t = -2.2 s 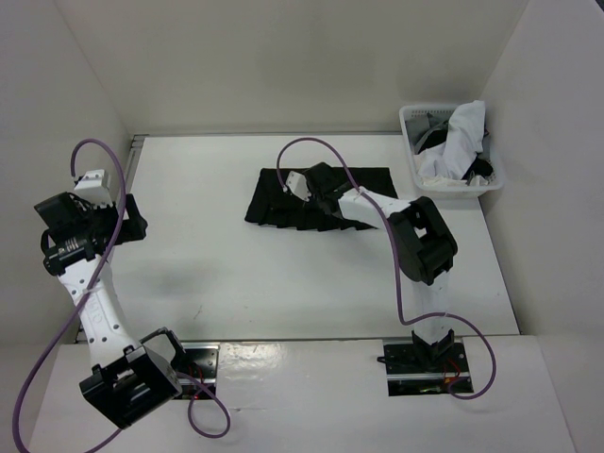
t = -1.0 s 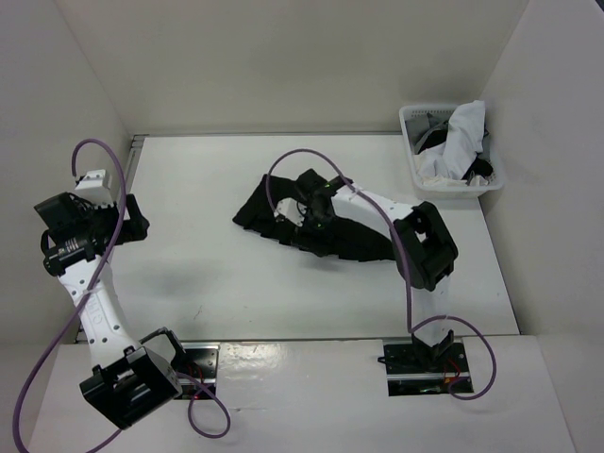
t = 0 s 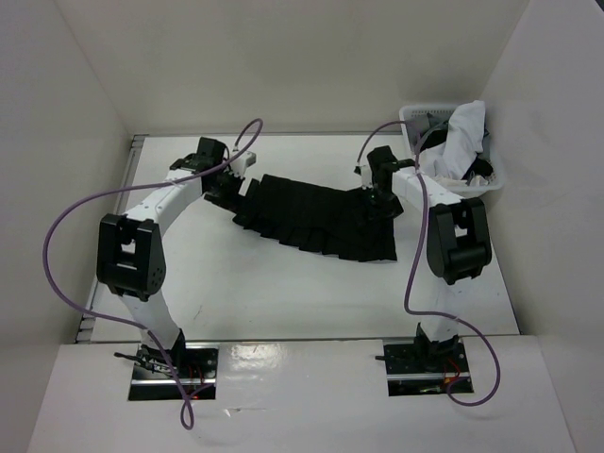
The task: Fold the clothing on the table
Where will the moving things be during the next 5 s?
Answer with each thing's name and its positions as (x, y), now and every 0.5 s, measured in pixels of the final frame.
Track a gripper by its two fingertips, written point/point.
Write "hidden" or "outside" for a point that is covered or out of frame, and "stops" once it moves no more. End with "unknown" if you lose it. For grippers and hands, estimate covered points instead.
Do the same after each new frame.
black pleated skirt: (321, 221) (321, 221) (321, 221) (321, 222) (316, 221) (311, 219) (311, 219) (310, 219) (308, 218) (301, 215) (299, 214)
robot's left gripper: (228, 204)/(252, 214) (254, 211)/(272, 218) (259, 217)/(267, 221) (260, 222)/(262, 222) (246, 218)/(248, 219) (239, 221)/(250, 225) (233, 204)/(250, 210) (228, 209)/(248, 216) (235, 218)/(242, 220) (235, 235)/(242, 237) (206, 198)/(231, 205)
robot's right gripper: (358, 229)/(384, 222) (373, 230)/(390, 227) (371, 233)/(388, 230) (374, 238)/(392, 234) (385, 237)/(403, 231) (373, 225)/(392, 219) (356, 221)/(375, 217) (349, 239)/(369, 234) (357, 233)/(378, 225) (349, 210)/(370, 199) (342, 210)/(361, 196)

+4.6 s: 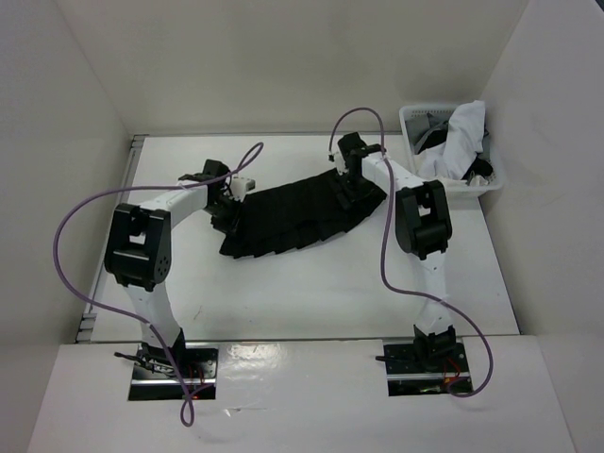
black pleated skirt: (300, 214) (298, 214) (296, 214) (295, 214) (294, 216) (294, 218) (292, 219) (290, 220) (287, 221) stops
robot's left gripper: (234, 235)/(242, 238) (203, 195)/(228, 202) (220, 208)/(237, 213) (215, 203)/(231, 209) (229, 211)/(233, 212) (226, 217)/(226, 217) (222, 218)/(222, 218) stops
robot's right gripper: (347, 210)/(367, 198) (344, 208)/(363, 194) (357, 225)/(376, 213) (358, 228)/(377, 217) (359, 227)/(378, 216) (378, 200)/(399, 191) (367, 191)/(383, 183) (352, 219)/(364, 214) (345, 221)/(354, 222) (336, 218)/(344, 217) (337, 219)/(337, 219)

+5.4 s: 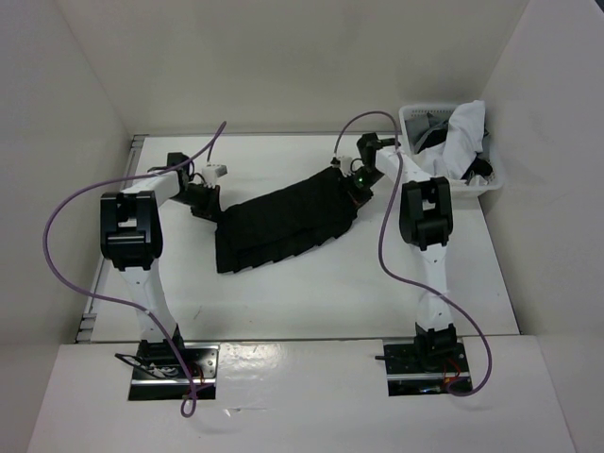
black pleated skirt: (286, 223) (292, 218) (290, 231) (293, 242) (290, 247) (287, 248) (284, 248) (283, 247) (283, 247) (257, 243) (245, 242)
robot's left gripper: (224, 222)/(224, 222) (237, 211)/(237, 211) (252, 223)/(252, 223) (255, 230)/(255, 230) (251, 230)/(251, 230) (251, 231)/(251, 231) (251, 231)/(251, 231) (251, 231)/(251, 231) (246, 233)/(248, 231) (202, 236)/(211, 230) (183, 242)/(193, 236)
robot's right gripper: (347, 215)/(347, 215) (340, 200)/(340, 200) (305, 201)/(305, 201) (296, 225)/(296, 225) (297, 242)/(297, 242) (281, 249)/(281, 249) (270, 250)/(271, 248) (251, 254)/(257, 241) (249, 263)/(256, 245) (289, 240)/(299, 223) (298, 244)/(309, 225)

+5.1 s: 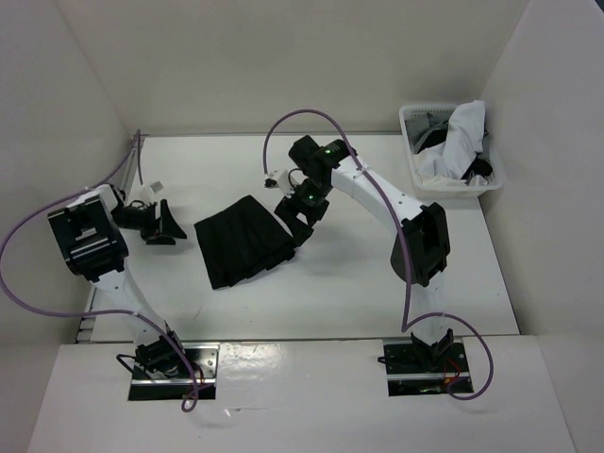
black pleated skirt: (243, 242) (243, 242) (243, 242) (243, 242) (243, 242) (243, 242) (249, 240) (284, 232) (314, 229) stops
robot's left gripper: (175, 242)/(186, 236) (187, 217)/(196, 217) (222, 246)/(227, 246) (223, 254)/(229, 252) (170, 199)/(190, 205) (125, 229)/(158, 225) (116, 242)/(146, 233) (119, 244)/(148, 235) (125, 243)/(152, 235) (124, 240)/(153, 235) (119, 231)/(148, 225)
robot's right gripper: (298, 243)/(309, 225) (298, 244)/(309, 226) (300, 245)/(312, 227) (302, 245)/(314, 228) (273, 239)/(280, 224) (230, 241)/(233, 227) (237, 257)/(239, 253) (280, 224)/(281, 230) (299, 235)/(304, 238) (326, 191)/(340, 183) (432, 197)/(466, 199)

